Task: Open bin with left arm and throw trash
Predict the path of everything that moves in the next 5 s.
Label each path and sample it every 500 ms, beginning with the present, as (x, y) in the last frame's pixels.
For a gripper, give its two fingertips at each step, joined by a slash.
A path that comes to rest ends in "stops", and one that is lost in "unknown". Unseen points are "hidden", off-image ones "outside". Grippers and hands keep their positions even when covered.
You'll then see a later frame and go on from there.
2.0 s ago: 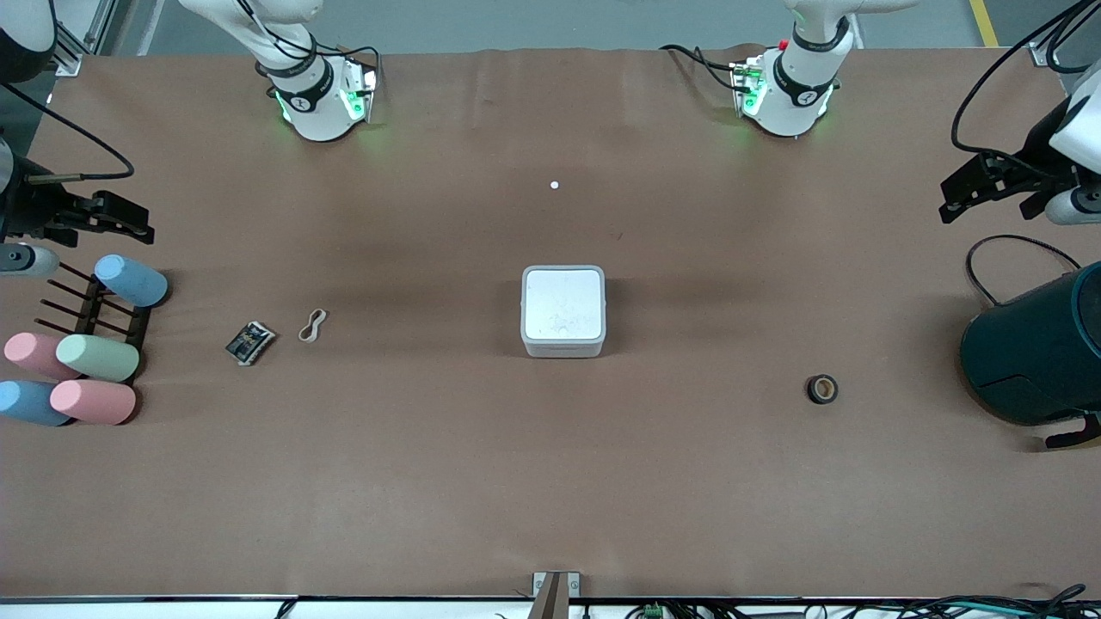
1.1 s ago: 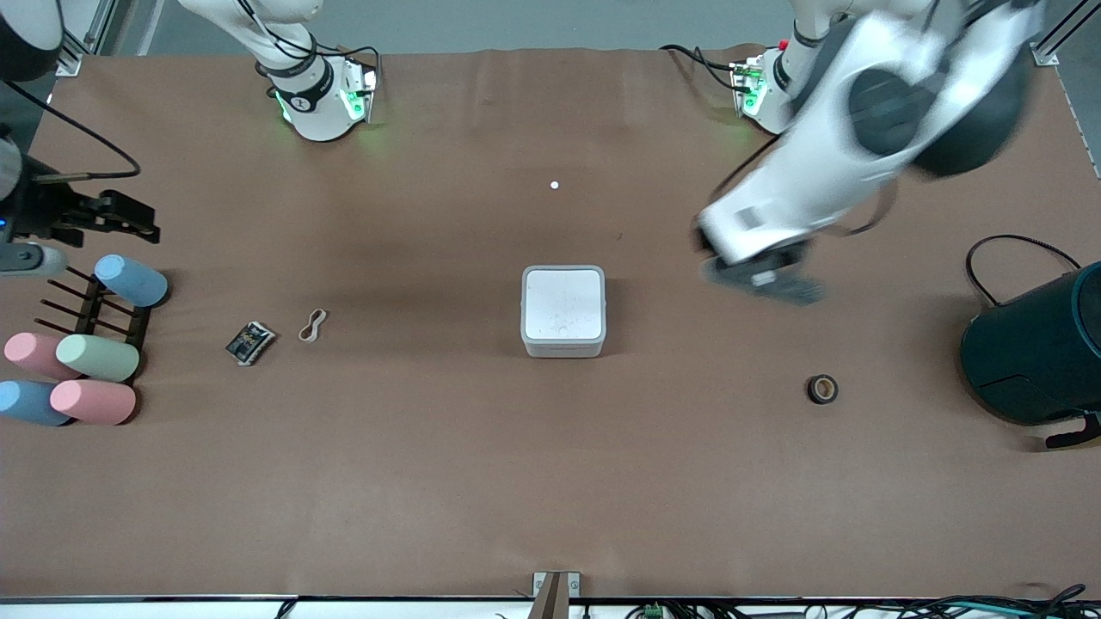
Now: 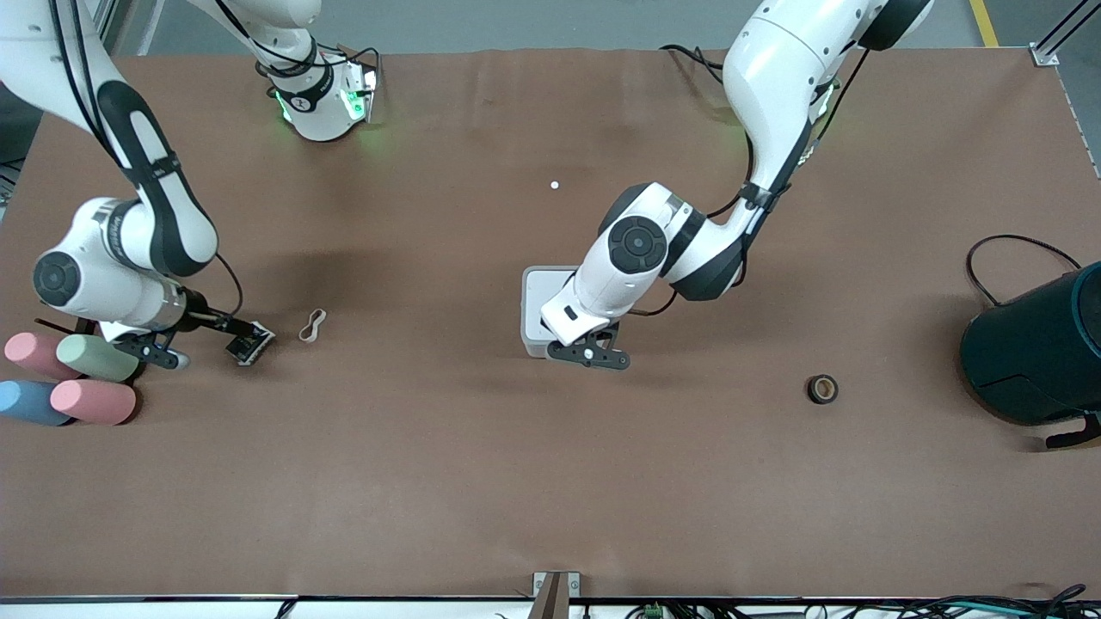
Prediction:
small black packet: (251, 342) (251, 342) (273, 351) (296, 360) (331, 366) (456, 349) (543, 319) (556, 303) stops
black tape roll: (822, 389) (822, 389) (822, 389) (822, 389) (822, 389) (822, 389) (822, 389) (786, 385) (699, 366) (624, 338) (595, 323)
robot's left gripper: (565, 339)/(565, 340) (577, 343)/(578, 343) (723, 396)/(734, 399) (789, 395)/(831, 407) (813, 380)/(857, 394) (805, 385)/(849, 400) (809, 389)/(835, 398) (781, 389)/(805, 396) (690, 374)/(714, 376) (609, 339)/(633, 338) (588, 326)/(612, 323)
robot's right gripper: (209, 315)/(247, 329) (219, 333)/(254, 351) (253, 326)/(276, 336) (243, 338)/(255, 344) (349, 347)/(360, 356) (501, 334)/(512, 342) (537, 314)/(550, 317) (551, 291)/(564, 293) (540, 288)/(579, 292) (490, 292)/(538, 303) (324, 306)/(369, 328)

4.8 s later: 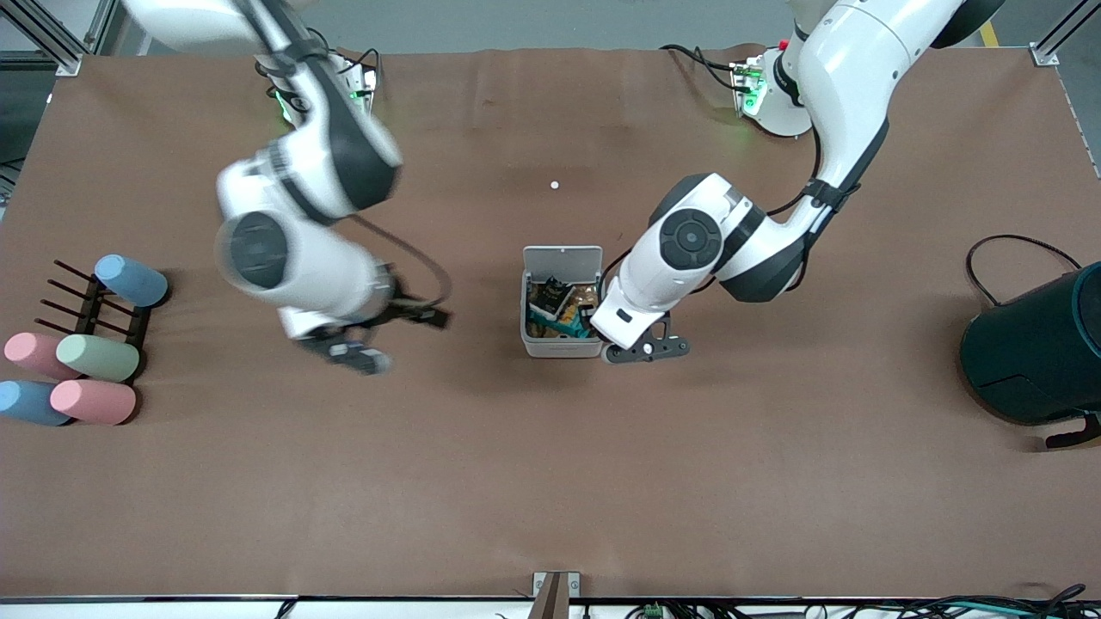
pale twisted band: hidden (313, 325) (313, 325) (313, 325) (316, 328) (330, 331) (430, 324) (530, 314) (554, 299) stops
robot's left gripper: (593, 329)/(617, 327) (582, 323)/(606, 320) (578, 325)/(612, 320) (584, 331)/(633, 323) (703, 331)/(762, 315) (835, 293)/(903, 287) (952, 231)/(1029, 233) (962, 228)/(1044, 229) (960, 228)/(1037, 230) (966, 230)/(1041, 229) (971, 230)/(1046, 229)
robot's right gripper: (393, 302)/(441, 320) (297, 310)/(337, 334) (290, 318)/(328, 337) (284, 319)/(320, 337) (299, 323)/(318, 333) (323, 337)/(325, 338) (421, 345)/(423, 347) (529, 310)/(531, 312) (552, 291)/(554, 292) (543, 286)/(559, 300) (504, 289)/(528, 313)

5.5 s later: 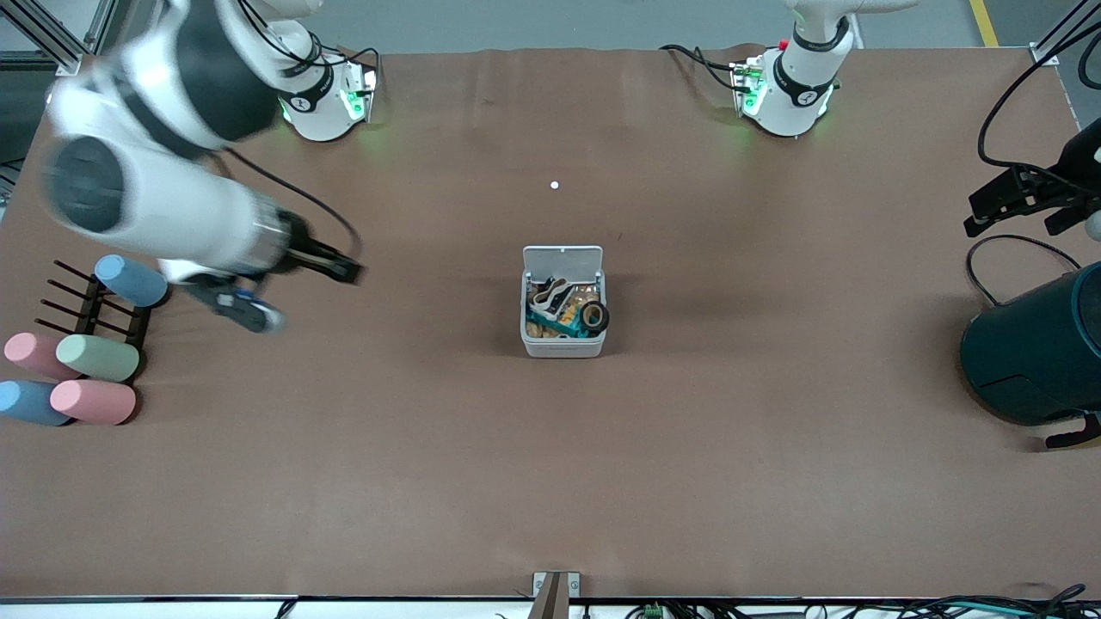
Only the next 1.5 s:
robot's right gripper: (319, 247)/(357, 266) (137, 163)/(201, 155) (111, 184)/(181, 172) (104, 199)/(174, 188)

